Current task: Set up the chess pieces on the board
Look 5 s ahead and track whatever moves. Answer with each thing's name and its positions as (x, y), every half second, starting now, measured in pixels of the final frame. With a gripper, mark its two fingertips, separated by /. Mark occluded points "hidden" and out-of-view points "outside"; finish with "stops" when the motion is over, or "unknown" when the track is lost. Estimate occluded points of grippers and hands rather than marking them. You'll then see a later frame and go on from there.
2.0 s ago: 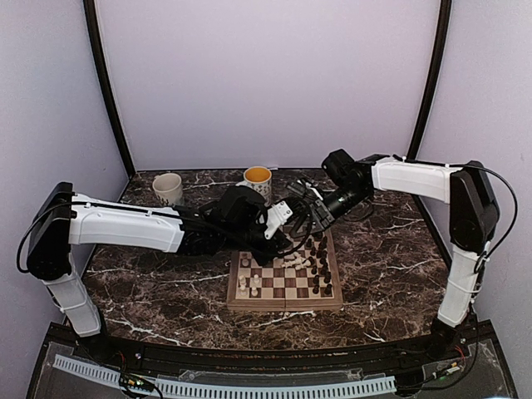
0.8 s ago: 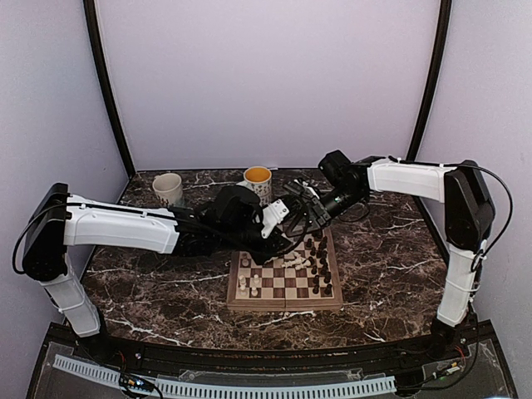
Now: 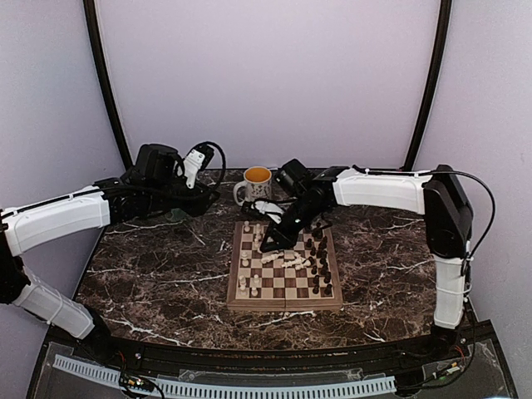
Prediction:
white bishop: (303, 264) (303, 264) (303, 264) (303, 264) (303, 264) (303, 264) (303, 264) (303, 264) (302, 264) (292, 263) (288, 263)
robot's left gripper: (205, 187)/(219, 195) (199, 190)/(213, 198) (198, 191)/(212, 199) (198, 191)/(212, 199) (203, 193)/(215, 201) (259, 224)/(268, 235) (283, 251)/(289, 262) (288, 254)/(292, 264) (286, 262)/(288, 267) (278, 265)/(280, 270) (277, 265)/(279, 270)
robot's right gripper: (263, 250)/(264, 247) (259, 266)/(260, 262) (257, 272)/(258, 268) (258, 275)/(260, 267) (270, 265)/(272, 257) (315, 239)/(319, 233) (325, 233)/(330, 227) (327, 230)/(332, 223) (327, 230)/(332, 224) (321, 239)/(325, 234) (302, 247)/(305, 242)

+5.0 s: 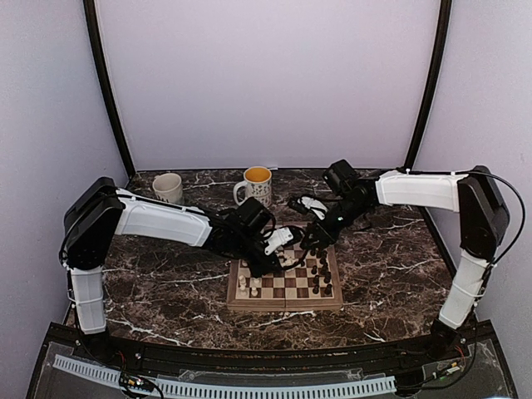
white bishop: (288, 263) (283, 263) (283, 263) (281, 262) (279, 262) (278, 262) (278, 262) (278, 262) (278, 262) hidden (278, 252)
robot's left gripper: (277, 265)/(279, 270) (273, 266)/(276, 270) (274, 266)/(276, 270) (273, 265)/(275, 269) (269, 265)/(271, 269) (269, 265)/(271, 270) (268, 266)/(271, 271) (268, 266)/(271, 271) (268, 266)/(271, 271) (273, 259)/(276, 264) (270, 255)/(273, 259)
robot's right gripper: (302, 247)/(306, 241) (299, 259)/(302, 252) (295, 260)/(298, 255) (298, 258)/(299, 256) (301, 257)/(302, 255) (304, 258)/(305, 256) (307, 259)/(307, 257) (308, 260)/(309, 257) (307, 261)/(309, 256) (308, 245)/(310, 240) (297, 231)/(300, 227)

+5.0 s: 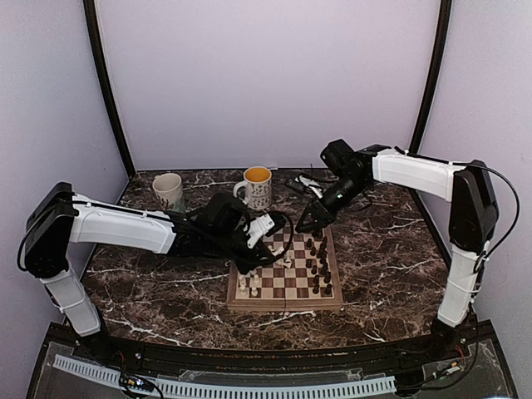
white bishop: (278, 252) (279, 234) (279, 236) (278, 232) (275, 225) (276, 220) (276, 219) (277, 219) (276, 211) (247, 208) (244, 231)
robot's left gripper: (270, 255)/(273, 259) (273, 239)/(277, 243) (274, 239)/(277, 243) (274, 235)/(278, 240) (260, 232)/(269, 244) (270, 211)/(279, 224) (271, 212)/(279, 224) (273, 216)/(277, 223) (262, 198)/(267, 203) (235, 199)/(239, 202) (239, 226)/(243, 229)
robot's right gripper: (297, 231)/(300, 227) (285, 228)/(287, 227) (281, 232)/(282, 233) (280, 235)/(281, 235) (281, 224)/(280, 225) (281, 222)/(280, 224) (282, 219)/(281, 221) (282, 218)/(281, 221) (301, 216)/(299, 218) (315, 232)/(317, 227) (317, 235)/(318, 229)

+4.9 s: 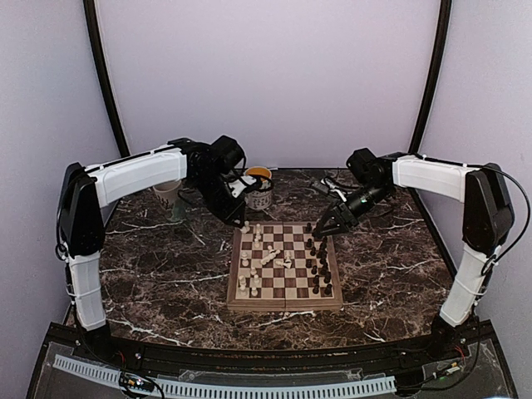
white bishop: (244, 228) (244, 243) (246, 248) stops
robot's left gripper: (238, 223)/(242, 226) (239, 237)/(243, 239) (242, 244)/(246, 246) (240, 244)/(244, 247) (242, 246)/(247, 250) (242, 247)/(249, 253) (241, 245)/(248, 250) (244, 238)/(253, 245) (248, 220)/(258, 229) (216, 208)/(230, 212) (217, 207)/(231, 211)
robot's right gripper: (317, 235)/(318, 229) (317, 236)/(318, 230) (317, 238)/(318, 232) (316, 240)/(317, 234) (316, 242)/(317, 236) (316, 243)/(316, 237) (316, 244)/(316, 238) (316, 246)/(316, 240) (311, 246)/(313, 240) (290, 264)/(292, 257) (289, 269)/(290, 262)

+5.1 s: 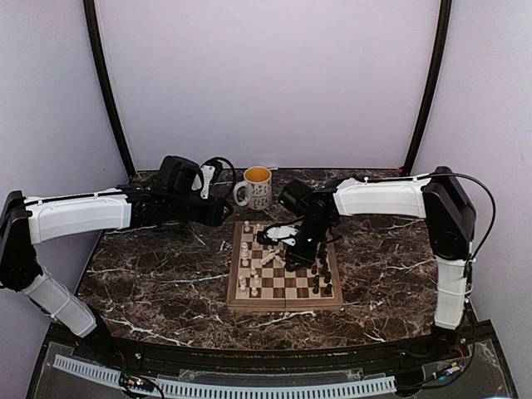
white chess piece: (278, 259) (275, 258) hidden hidden hidden hidden hidden (277, 237) (276, 235) (278, 237) (272, 237)
robot's left gripper: (218, 207)/(232, 210) (219, 208)/(232, 211) (218, 209)/(232, 212) (219, 209)/(232, 213) (219, 210)/(233, 214) (222, 210)/(236, 213) (232, 224)/(243, 231) (254, 228)/(259, 239) (275, 228)/(278, 242) (280, 238)/(281, 243) (274, 245)/(275, 248)
robot's right gripper: (289, 270)/(291, 263) (284, 263)/(286, 255) (278, 261)/(281, 254) (280, 267)/(284, 259) (281, 267)/(283, 261) (278, 261)/(279, 258) (280, 235)/(280, 233) (276, 227)/(276, 226) (276, 223)/(276, 222) stops

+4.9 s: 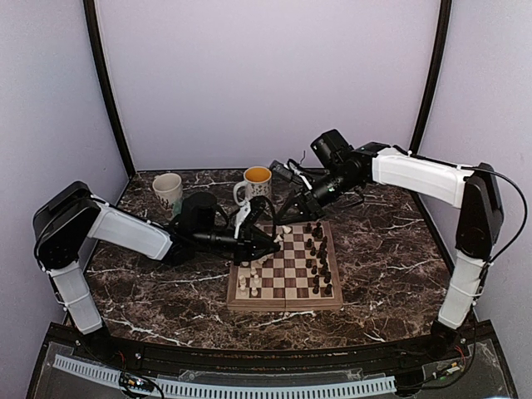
white chess piece: (278, 239) (251, 233) (244, 233) (241, 236) (240, 237) (236, 239) (233, 237) (231, 236) (229, 234) (218, 218) (216, 215)
robot's left gripper: (278, 244)/(278, 248) (251, 239)/(253, 243) (244, 239)/(246, 242) (241, 242)/(243, 245) (241, 244)/(243, 247) (236, 250)/(238, 253) (230, 242)/(233, 245) (230, 242)/(233, 245) (228, 240)/(230, 243) (217, 225)/(220, 227) (215, 222)/(218, 225)
robot's right gripper: (277, 222)/(277, 220) (277, 218)/(278, 217) (275, 216)/(277, 214) (273, 219)/(276, 217) (273, 226)/(277, 223) (268, 202)/(275, 196) (276, 233)/(282, 226) (275, 233)/(278, 230) (275, 232)/(276, 229) (250, 260)/(250, 256) (247, 267)/(247, 263)

